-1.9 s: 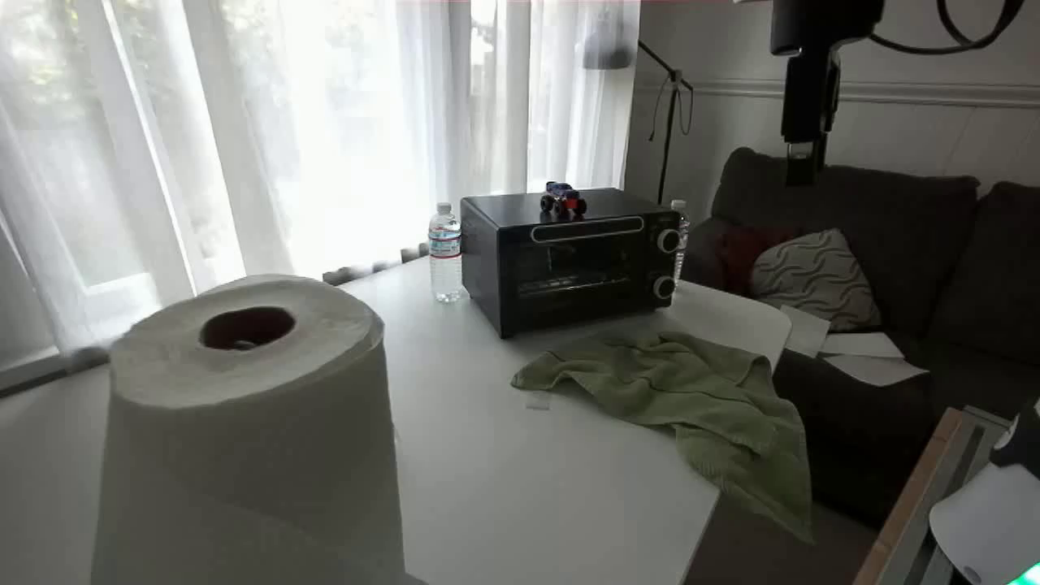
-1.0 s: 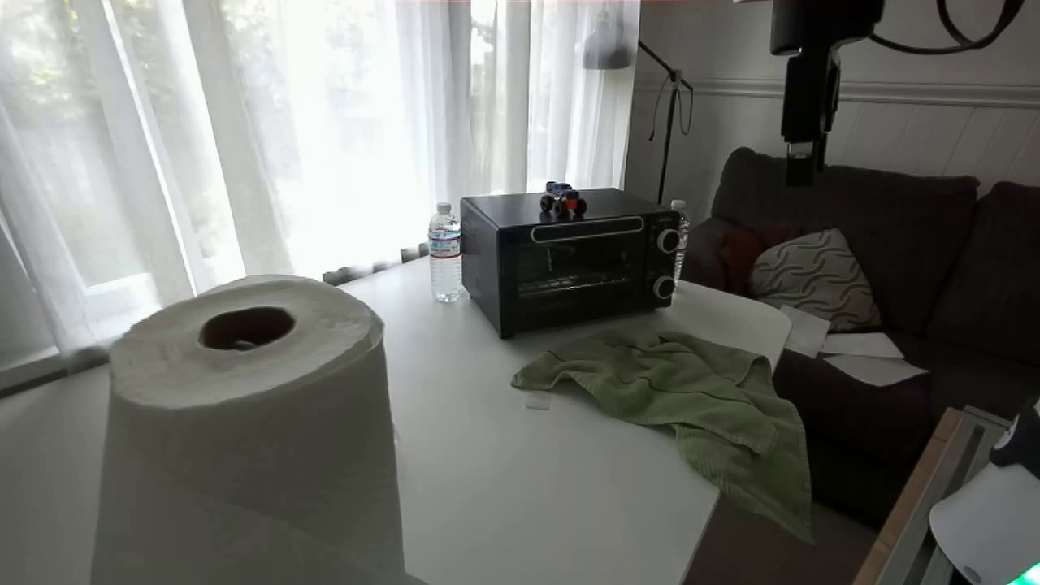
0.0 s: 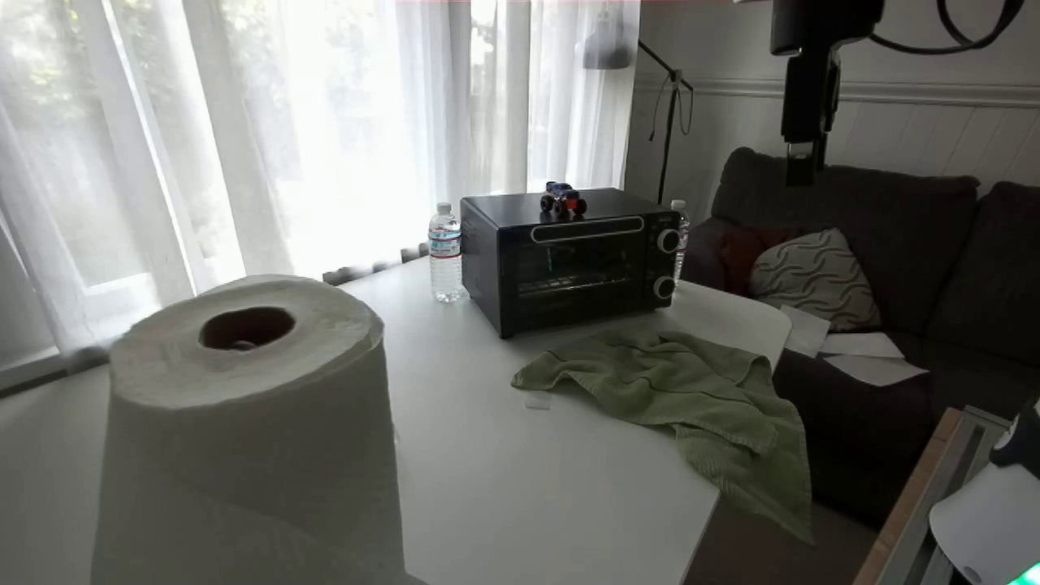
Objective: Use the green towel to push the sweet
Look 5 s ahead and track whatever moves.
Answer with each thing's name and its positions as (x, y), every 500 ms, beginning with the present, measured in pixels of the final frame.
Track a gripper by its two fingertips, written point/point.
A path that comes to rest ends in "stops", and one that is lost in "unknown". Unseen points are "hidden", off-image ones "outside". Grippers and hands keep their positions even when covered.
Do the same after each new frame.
gripper: (810, 171)/(797, 186) (813, 186)/(801, 202) (821, 202)/(806, 217) (779, 237)/(754, 251) (738, 306)/(704, 326) (742, 343)/(709, 367) (746, 361)/(711, 385) (742, 379)/(701, 403) (725, 396)/(701, 410) (707, 400)/(704, 402) (679, 367)/(676, 369)

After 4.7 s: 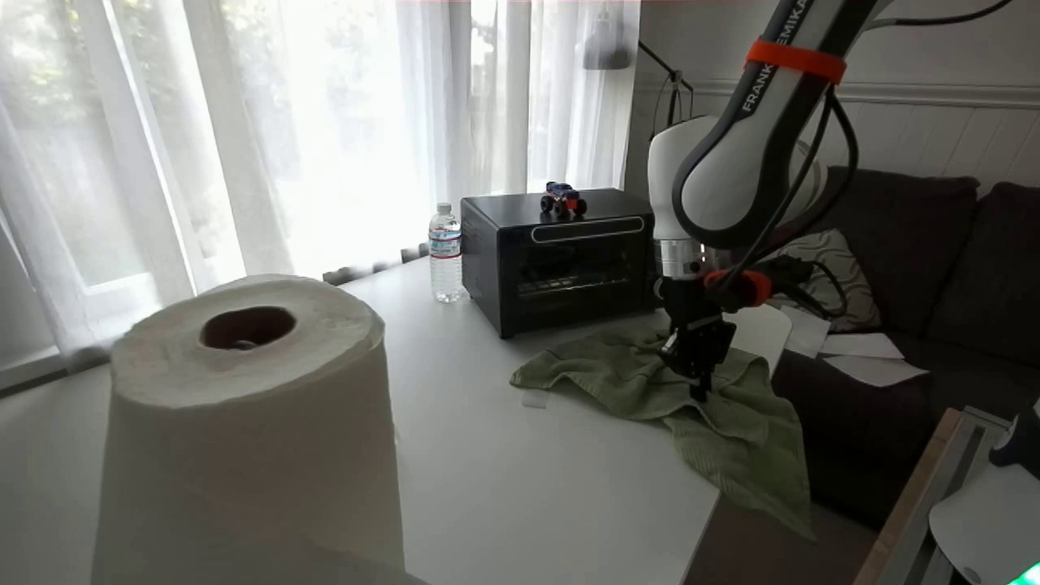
green towel: (695, 401) (689, 396) (677, 386) (652, 368) (598, 363) (510, 374) (428, 356) (355, 329) (351, 309) (408, 314) (488, 338)
gripper: (702, 395)/(699, 396) (663, 347)/(661, 348) (603, 285)/(601, 287) (594, 281)/(592, 283) (495, 249)/(493, 251) (425, 238)/(423, 241) (349, 216)/(347, 219) (279, 106)/(275, 108) (328, 66)/(324, 67) (425, 97)/(422, 100) (573, 127)/(570, 131)

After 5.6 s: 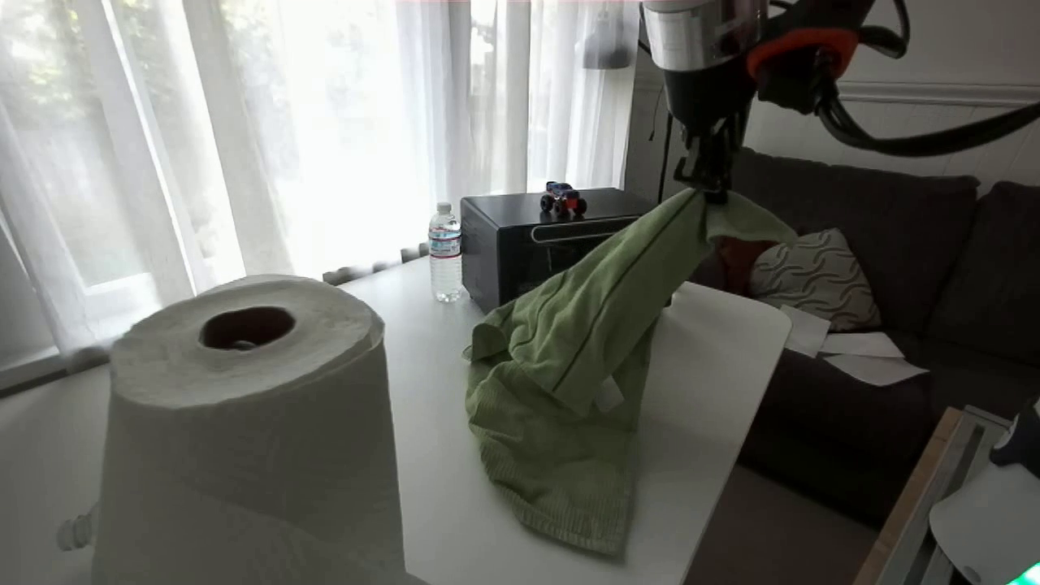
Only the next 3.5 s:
green towel: (585, 367) (648, 376) (646, 394) (628, 412) (615, 427) stops
gripper: (716, 194)/(714, 198) (796, 232)/(793, 235) (789, 248)/(786, 251) (674, 274)/(672, 277) (593, 342)/(591, 344) (567, 406)/(564, 408) (562, 365)/(539, 380) (617, 273)/(573, 303)

